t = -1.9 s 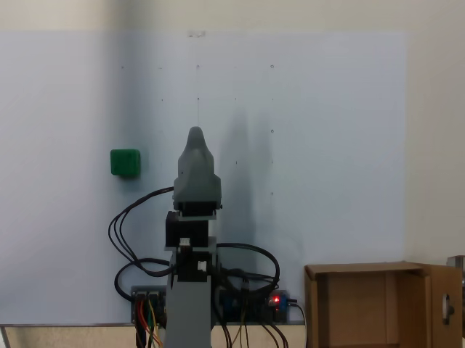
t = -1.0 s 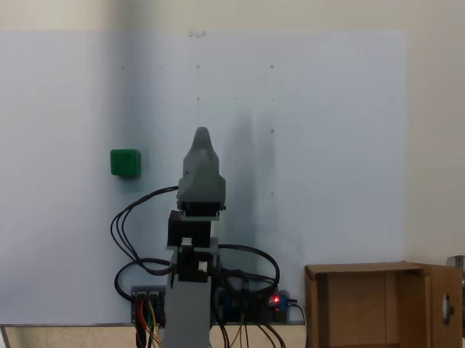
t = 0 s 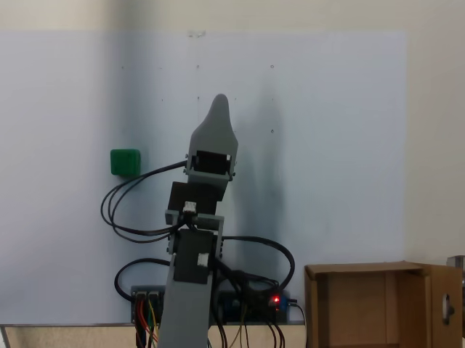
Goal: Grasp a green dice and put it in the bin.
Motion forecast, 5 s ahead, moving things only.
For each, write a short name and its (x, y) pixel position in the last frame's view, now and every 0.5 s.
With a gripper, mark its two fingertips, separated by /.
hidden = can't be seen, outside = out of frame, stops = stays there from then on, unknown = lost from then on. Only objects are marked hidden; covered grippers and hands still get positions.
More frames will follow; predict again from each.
gray robot gripper: (222, 96)/(221, 100) (215, 135)/(214, 141) (179, 159)/(179, 166) (162, 149)/(161, 159) (145, 143)/(145, 155) (128, 144)/(129, 159) (125, 137)/(127, 157) (124, 134)/(127, 159) (133, 140)/(133, 171) (133, 137)/(132, 174) (132, 135)/(129, 174)

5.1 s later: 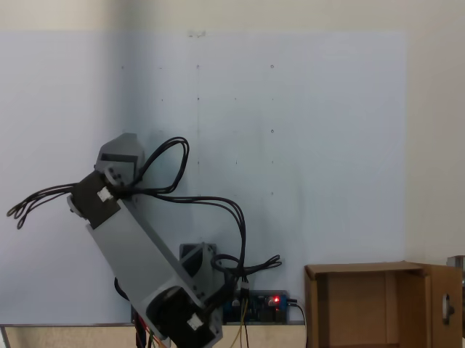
green dice: hidden hidden (125, 163) hidden hidden hidden hidden hidden hidden hidden (369, 312)
gray robot gripper: (132, 135)/(129, 174) (127, 136)/(124, 175) (122, 136)/(120, 176) (124, 138)/(122, 177) (126, 149)/(124, 177) (134, 152)/(131, 180) (169, 146)/(163, 173) (205, 140)/(195, 167) (265, 186)/(248, 203) (341, 265)/(316, 269) (397, 318)/(360, 311)

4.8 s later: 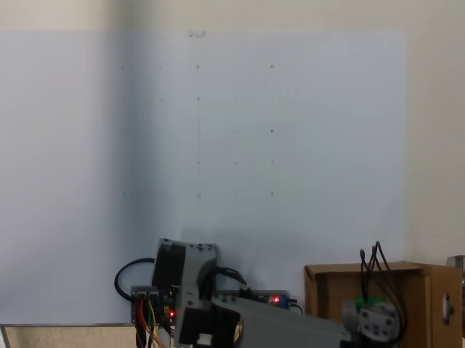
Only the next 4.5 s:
green dice: (371, 311) (364, 314) (360, 316) stops
gray robot gripper: (387, 313)/(356, 308) (412, 325)/(365, 316) (396, 295)/(348, 287) (317, 202)/(290, 200) (239, 109)/(233, 114) (207, 85)/(206, 91) (198, 93)/(198, 98) (196, 123)/(196, 125) (185, 130)/(185, 132) (188, 130)/(188, 132)

